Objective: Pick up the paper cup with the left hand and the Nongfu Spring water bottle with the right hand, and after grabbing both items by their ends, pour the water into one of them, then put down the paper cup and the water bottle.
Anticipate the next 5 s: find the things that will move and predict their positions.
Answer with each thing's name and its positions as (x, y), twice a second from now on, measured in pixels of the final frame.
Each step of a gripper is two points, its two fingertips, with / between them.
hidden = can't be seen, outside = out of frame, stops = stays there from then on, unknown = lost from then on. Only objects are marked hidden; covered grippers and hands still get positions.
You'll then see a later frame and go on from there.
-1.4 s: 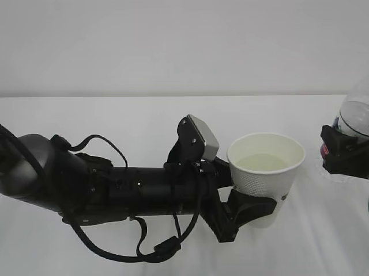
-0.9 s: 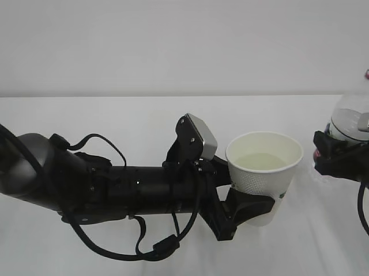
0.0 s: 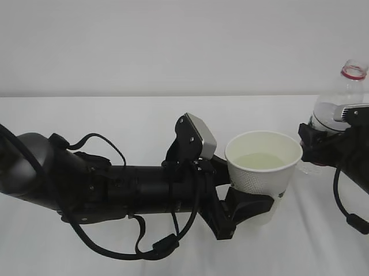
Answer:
white paper cup: (262, 174) (262, 174) (262, 174) (262, 174) (262, 174) (262, 174) (262, 174) (260, 170) (246, 155) (211, 134) (164, 128)
clear water bottle with red label: (331, 121) (328, 123) (326, 124) (323, 126) stops
robot's left gripper: (251, 178)/(269, 201) (251, 178)/(269, 201) (251, 178)/(269, 201) (251, 178)/(269, 201) (251, 178)/(269, 201) (251, 178)/(269, 201) (251, 178)/(269, 201) (251, 178)/(269, 201) (244, 163)/(263, 185) (221, 135)/(239, 152) (152, 139)/(168, 149)
robot's right gripper: (304, 132)/(329, 130) (300, 137)/(325, 135) (299, 137)/(324, 135) (296, 134)/(327, 131) (296, 137)/(329, 134) (299, 145)/(333, 142) (309, 154)/(345, 151) (333, 141)/outside (345, 160)/outside stops

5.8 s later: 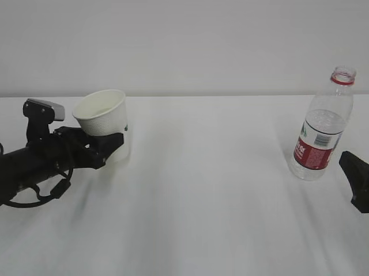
white paper cup: (104, 124) (91, 127) (77, 131) (68, 133) (70, 130) (74, 130) (80, 133) (82, 135) (83, 135) (85, 136) (86, 136)
robot's left gripper: (101, 132)/(119, 137) (80, 140)/(99, 143) (67, 140)/(88, 143) (64, 142)/(85, 145) (66, 139)/(87, 142) (68, 141)/(90, 145) (77, 143)/(98, 147) (78, 144)/(103, 150) (79, 144)/(102, 150) (79, 155)/(105, 160) (73, 161)/(99, 167)

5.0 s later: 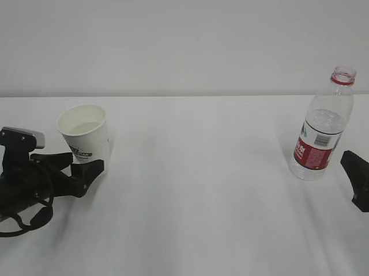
robot's left gripper: (73, 160)/(100, 166) (75, 166)/(99, 175) (77, 148)/(99, 157) (71, 122)/(92, 132) (57, 92)/(81, 104) (39, 78)/(65, 89) (21, 71)/(48, 81) outside/(21, 66) outside outside outside
robot's right gripper: (348, 160)/outside (345, 160)/outside (334, 164)/(368, 159) (334, 164)/(366, 159) (335, 135)/(367, 132) (346, 105)/outside (359, 51)/outside outside outside outside outside

